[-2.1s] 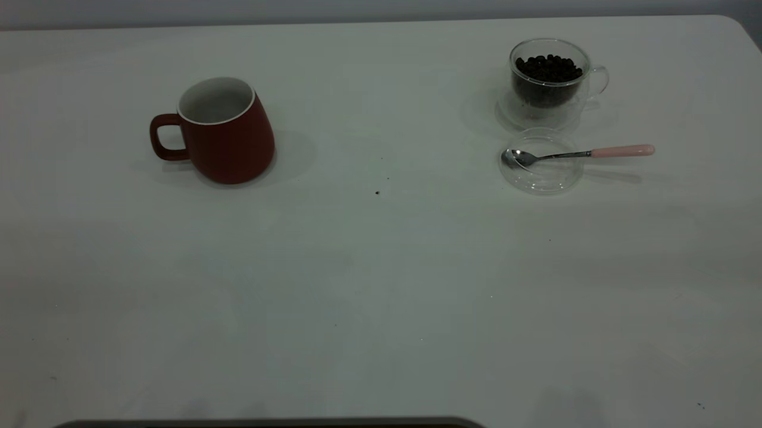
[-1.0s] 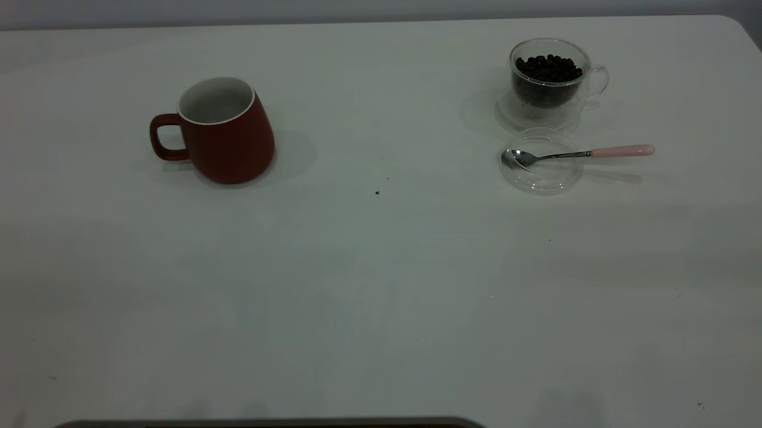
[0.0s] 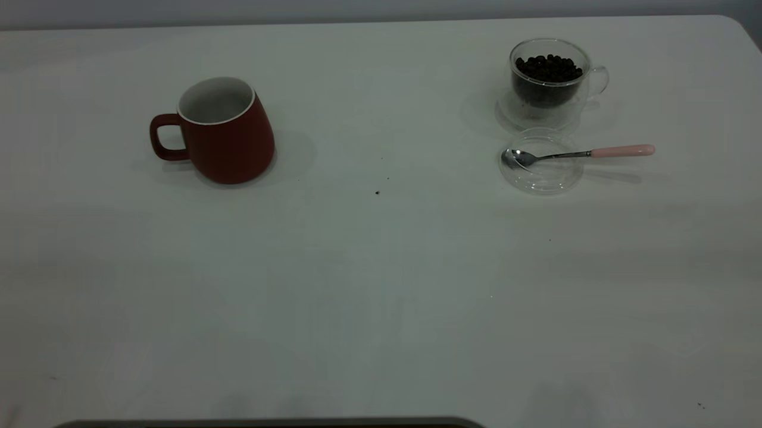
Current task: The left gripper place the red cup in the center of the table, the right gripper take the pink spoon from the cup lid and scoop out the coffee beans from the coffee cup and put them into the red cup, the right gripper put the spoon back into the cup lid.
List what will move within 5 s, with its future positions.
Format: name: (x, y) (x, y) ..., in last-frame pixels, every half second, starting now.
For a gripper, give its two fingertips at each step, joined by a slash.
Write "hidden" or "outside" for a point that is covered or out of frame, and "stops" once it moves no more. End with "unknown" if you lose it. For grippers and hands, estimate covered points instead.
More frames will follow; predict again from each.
robot's left gripper: outside outside outside outside outside outside outside outside outside outside outside/(22, 56)

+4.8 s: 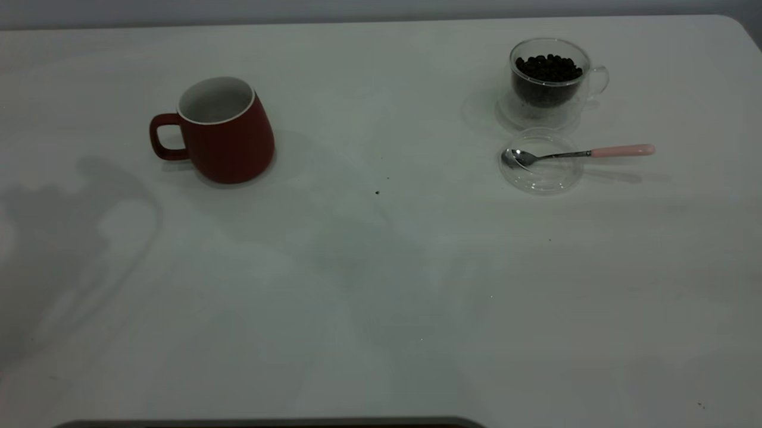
red cup: (220, 131) (220, 131) (232, 131) (281, 132) (327, 130) (339, 128) stops
robot's left gripper: outside (84, 60)/(93, 98) (151, 104)/(156, 141) (202, 105)/(204, 143) (289, 95)/(296, 135) (226, 20)/(252, 54) outside outside outside outside outside

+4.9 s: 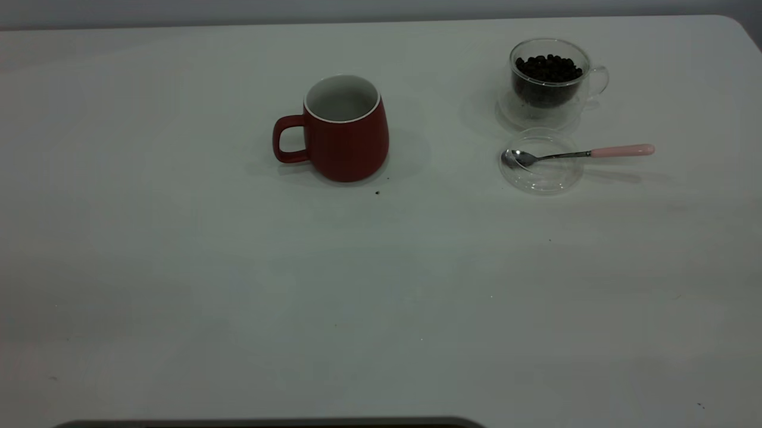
robot's right gripper: outside outside outside outside outside outside outside outside outside (727, 23)/outside (683, 103)/(718, 146)

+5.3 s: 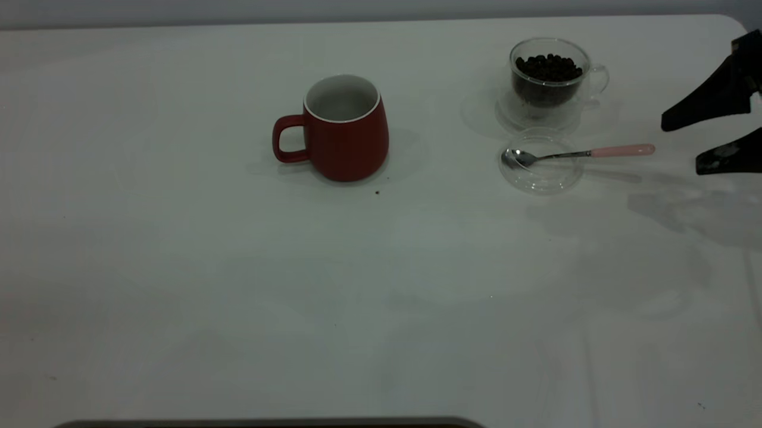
pink-handled spoon: (576, 155) (576, 155) (575, 153) (571, 152) (566, 151) (577, 113) (598, 48) (614, 40) (612, 57) (605, 63) (600, 64)
robot's right gripper: (666, 125)/(698, 166) (640, 142)/(666, 182) (605, 128)/(630, 163) (604, 134)/(622, 160) (610, 156)/(614, 162) (632, 116)/(636, 121) (643, 42)/(648, 48) (658, 37)/(663, 41) (648, 66)/(653, 71) (640, 68)/(644, 75) (637, 64)/(642, 72)

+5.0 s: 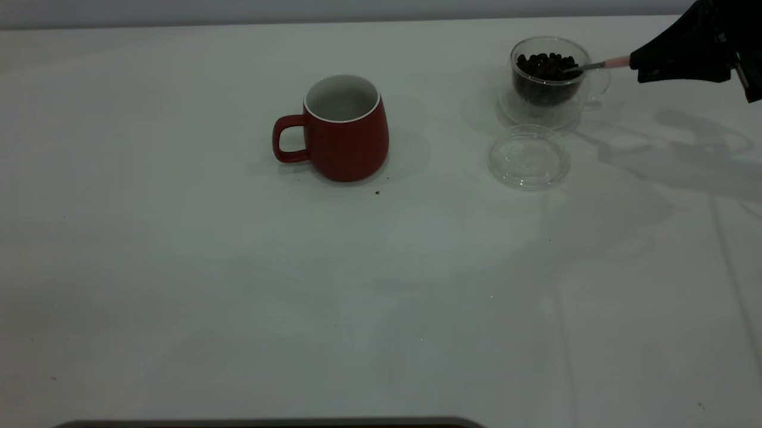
pink-handled spoon: (599, 65) (607, 52) (616, 38) (608, 25) (573, 21) (496, 33) (419, 44) (424, 39) (445, 31) (465, 22) (550, 76)
dark coffee bean: (543, 69) (546, 56) (549, 44) (530, 37) (479, 43) (383, 67) (286, 91) (270, 95) stops
robot's right gripper: (636, 66)/(641, 74) (649, 48)/(652, 57) (659, 41)/(662, 50) (657, 28)/(659, 38) (630, 18)/(632, 29) (532, 23)/(534, 33) (460, 42)/(464, 51) (451, 56)/(456, 61) (454, 61)/(458, 64) (501, 15)/(506, 22) (606, 101)/(611, 110)

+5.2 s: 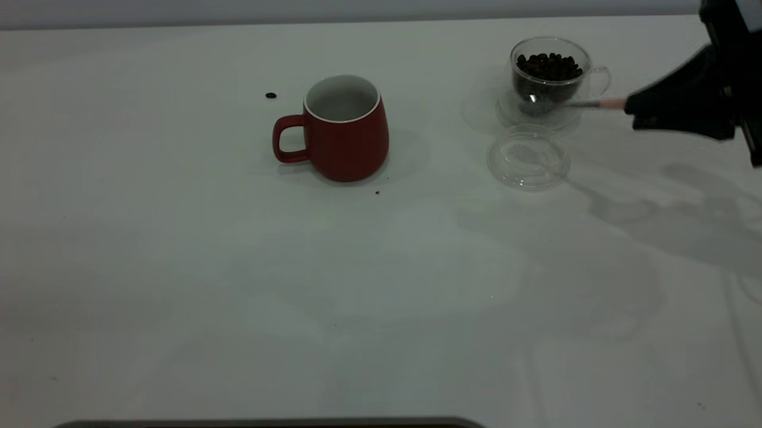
pink-handled spoon: (591, 105) (581, 143) (571, 150) (563, 148) (557, 151) (550, 154) stops
clear cup lid: (529, 157) (529, 157) (522, 156) (515, 154) stops
robot's right gripper: (630, 112)/(634, 121) (618, 156)/(621, 164) (603, 163)/(605, 171) (594, 155)/(598, 164) (591, 147)/(601, 173) (588, 144)/(602, 181) (598, 164)/(618, 201) (680, 72)/(711, 108) outside outside outside

